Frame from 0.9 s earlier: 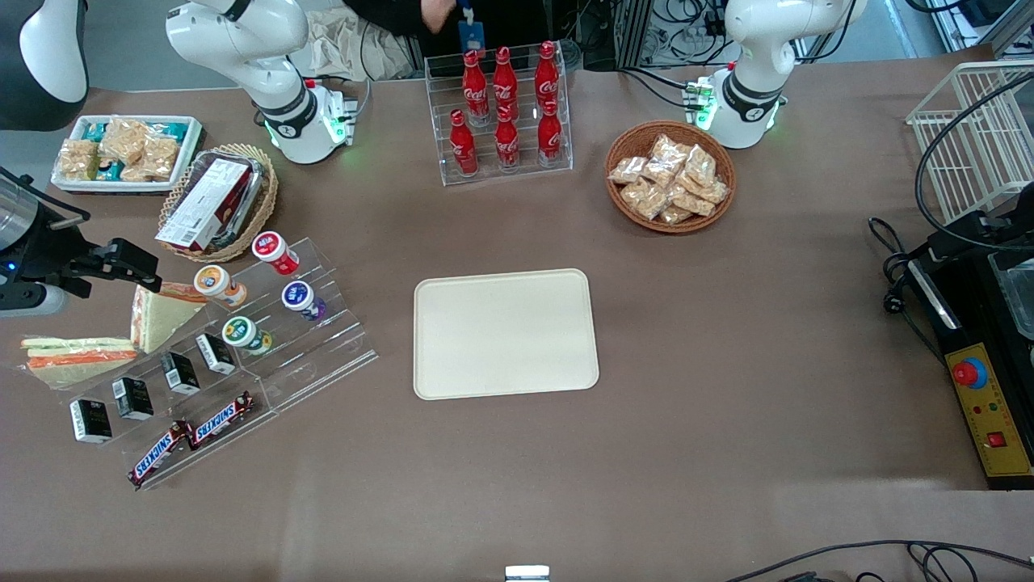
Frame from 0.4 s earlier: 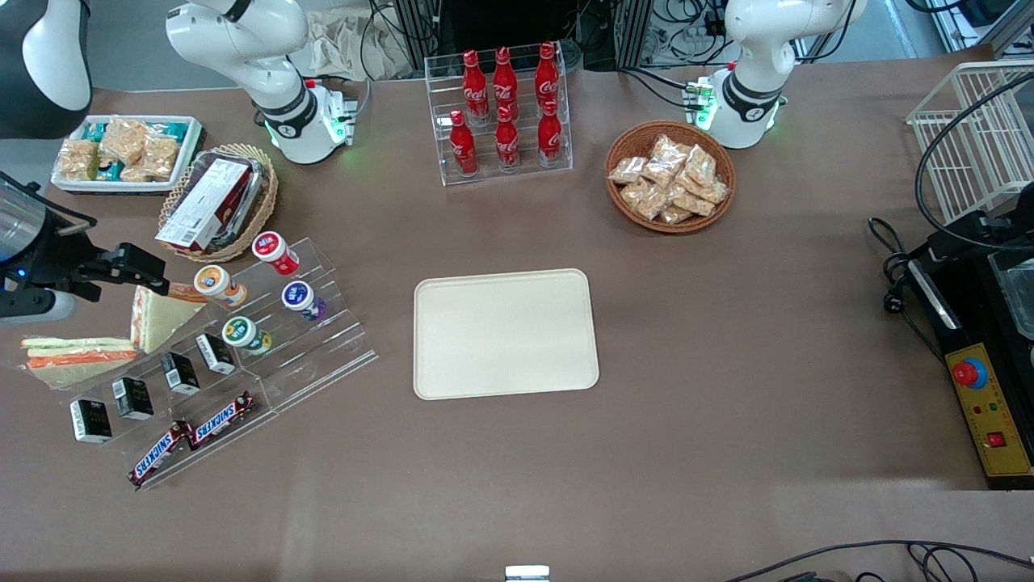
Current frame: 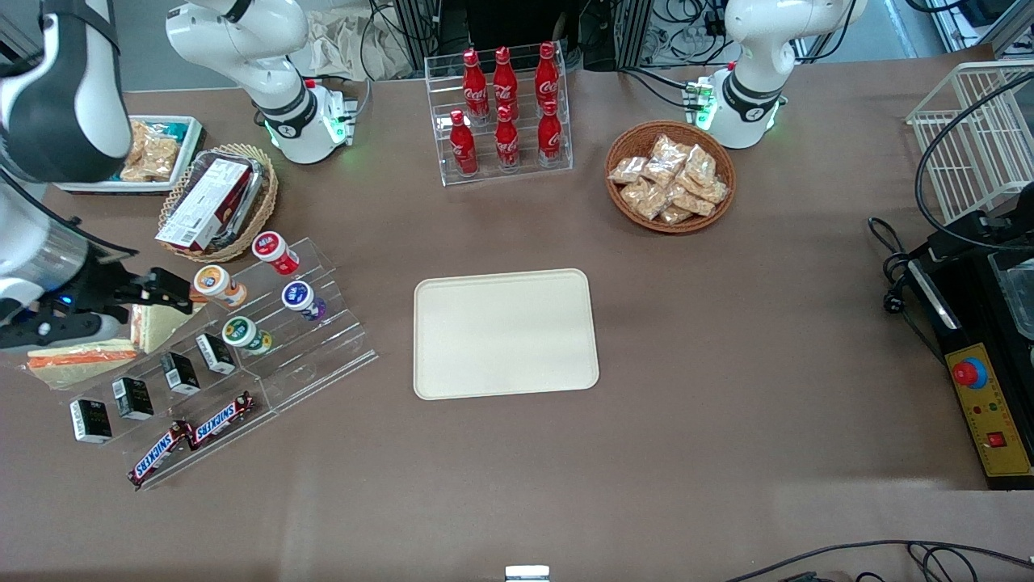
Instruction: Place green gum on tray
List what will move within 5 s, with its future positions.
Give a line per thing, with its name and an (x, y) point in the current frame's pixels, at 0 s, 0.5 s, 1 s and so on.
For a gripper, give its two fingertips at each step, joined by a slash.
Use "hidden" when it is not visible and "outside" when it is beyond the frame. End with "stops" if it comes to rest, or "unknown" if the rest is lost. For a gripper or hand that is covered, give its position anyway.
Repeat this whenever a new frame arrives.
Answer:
green gum bottle: (247, 336) (247, 336) (247, 336) (247, 336) (232, 330) (191, 315) (237, 307) (326, 302) (413, 300) (427, 315) (433, 320)
gripper: (131, 317)/(190, 308) (177, 336)/(228, 326) (206, 339)/(253, 329) (219, 337)/(260, 329) (225, 340)/(253, 334) (182, 326)/(215, 319) (134, 285)/(172, 279) (285, 259)/(320, 262) (396, 288)/(426, 295) (411, 306)/(437, 313) (417, 309)/(441, 316)

